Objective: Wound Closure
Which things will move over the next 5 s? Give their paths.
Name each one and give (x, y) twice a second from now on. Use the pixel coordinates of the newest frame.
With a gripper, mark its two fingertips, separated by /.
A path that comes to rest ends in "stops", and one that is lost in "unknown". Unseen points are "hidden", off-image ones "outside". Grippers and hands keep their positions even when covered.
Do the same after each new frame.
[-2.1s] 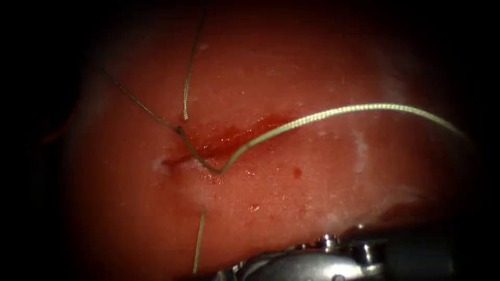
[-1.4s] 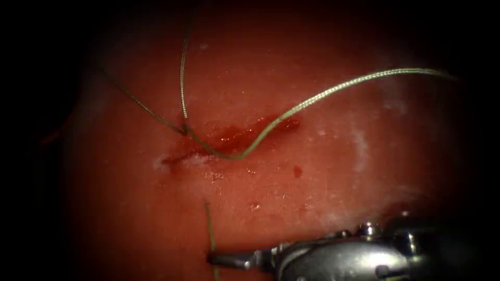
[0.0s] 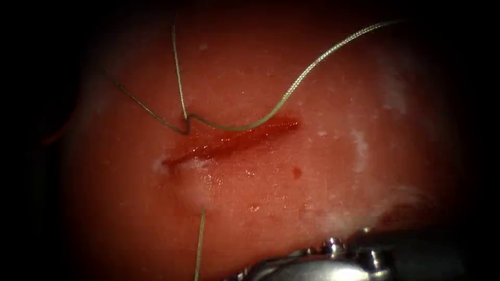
green braided suture thread: (238, 129) (230, 120) (250, 100) (253, 98) (236, 100) (221, 100) (223, 100) (222, 100) (215, 100) (211, 101) (211, 99)
right gripper: outside outside (212, 184)/(223, 238) (190, 233)/(193, 250) outside outside outside (184, 236)/(186, 245) outside outside (186, 201)/(199, 255)

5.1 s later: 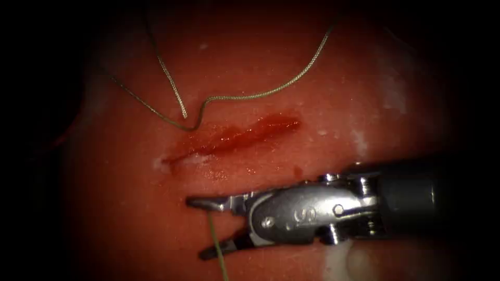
green braided suture thread: (211, 98) (211, 98) (207, 99) (206, 100) (206, 100) (206, 100) (206, 100) (204, 107) (204, 137) (206, 171) (207, 206)
right gripper: (186, 201)/(199, 255) (195, 213)/(197, 223) (198, 279)/(200, 280) outside outside (191, 204)/(206, 256) (184, 249)/(188, 266) outside outside outside (208, 279)/(217, 280)

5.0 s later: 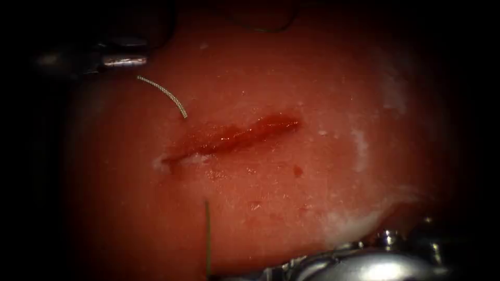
green braided suture thread: (207, 206) (218, 146) (232, 71) (234, 56) (236, 55) (207, 206) (207, 206) (207, 206) (207, 206) (207, 206) (284, 243)
curved metal suture needle: (160, 44) (158, 74) (157, 109) (156, 116) (158, 113) (145, 69) (142, 48) (150, 49) stops
left gripper: (148, 43)/(148, 60) (139, 54)/(139, 75) (124, 73)/(123, 98) (137, 116)/(135, 144) (146, 120)/(144, 144) (127, 94)/(127, 104) (134, 63)/(131, 72) (140, 47)/(137, 56) (128, 55)/(130, 80) (132, 72)/(139, 99) (138, 123)/(148, 152)
right gripper: (208, 279)/(217, 280) (211, 274)/(220, 280) (209, 275)/(218, 280) (209, 275)/(217, 280) (205, 275)/(215, 280) (202, 276)/(212, 280) (201, 276)/(211, 280) (199, 277)/(209, 280) (197, 278)/(207, 280) (196, 279)/(206, 280) (226, 212)/(240, 252)

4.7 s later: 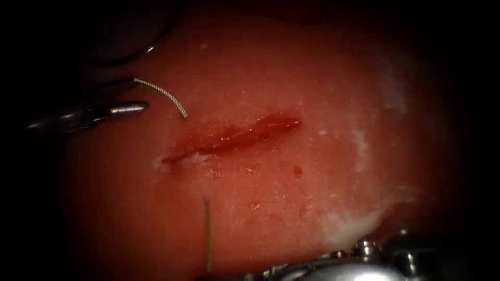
green braided suture thread: (207, 206) (336, 267) (268, 175) (233, 145) (235, 141) (258, 139) (242, 120) (239, 113) (236, 104) (226, 87) (215, 70)
left gripper: (137, 81)/(148, 105) (138, 151)/(148, 183) (155, 179)/(164, 216) (159, 187)/(168, 225) (160, 190)/(169, 227) (162, 192)/(170, 230) (164, 196)/(172, 235) (191, 188)/(199, 245) (206, 166)/(214, 221) (202, 142)/(206, 175) (198, 119)/(199, 129)
right gripper: (195, 279)/(206, 280) (246, 168)/(262, 233) (197, 104)/(195, 156) (166, 84)/(161, 115) (152, 71)/(148, 84) (155, 50)/(153, 58) (156, 28)/(148, 44) (192, 25)/(173, 61) (219, 47)/(201, 93) (226, 77)/(216, 130) (233, 108)/(231, 166)

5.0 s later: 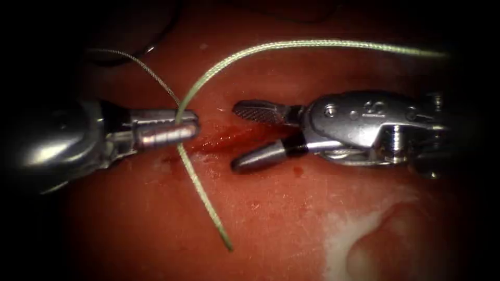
green braided suture thread: (215, 70) (224, 83) (222, 91) (212, 96) (202, 101) (195, 100) (190, 101) (186, 101) (172, 101) (159, 164) (136, 192)
left gripper: (198, 119)/(199, 129) (200, 131)/(202, 143) (216, 114)/(219, 135) (241, 76)/(246, 111) (266, 38)/(273, 87) (295, 65)/(297, 122) (309, 86)/(307, 139) (295, 101)/(290, 116) (230, 75)/(226, 87) (64, 59)/(63, 66) (36, 122)/(35, 130)
right gripper: (233, 108)/(231, 166) (210, 141)/(210, 199) (190, 161)/(190, 207) (171, 173)/(171, 200) (153, 184)/(152, 192) (148, 182)/(147, 190) (146, 182)/(144, 190) (147, 182)/(146, 191) (156, 190)/(155, 199) (207, 203)/(205, 215) (222, 162)/(219, 216)

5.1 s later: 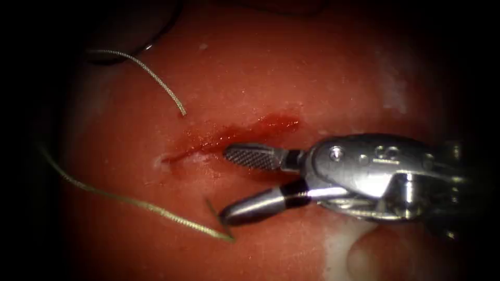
green braided suture thread: (129, 201) (132, 200) (136, 187) (140, 173) (177, 167) (209, 196) (199, 242) (180, 237) (169, 222) (171, 190) (173, 159)
left gripper: (33, 137)/(31, 144) (50, 110)/(48, 118) (70, 78)/(68, 86) (89, 74)/(88, 82) (102, 133)/(100, 143) (125, 211)/(123, 221) (158, 254)/(156, 263) (171, 265)/(168, 274) (182, 241)/(179, 249) (189, 162)/(188, 171) (196, 83)/(197, 94)
right gripper: (224, 152)/(220, 218) (185, 150)/(183, 175) (141, 180)/(140, 189) (121, 201)/(121, 211) (125, 174)/(124, 185) (123, 127)/(119, 154) (116, 101)/(106, 151) (120, 113)/(106, 160) (119, 130)/(106, 177) (108, 153)/(106, 205) (98, 177)/(106, 232)

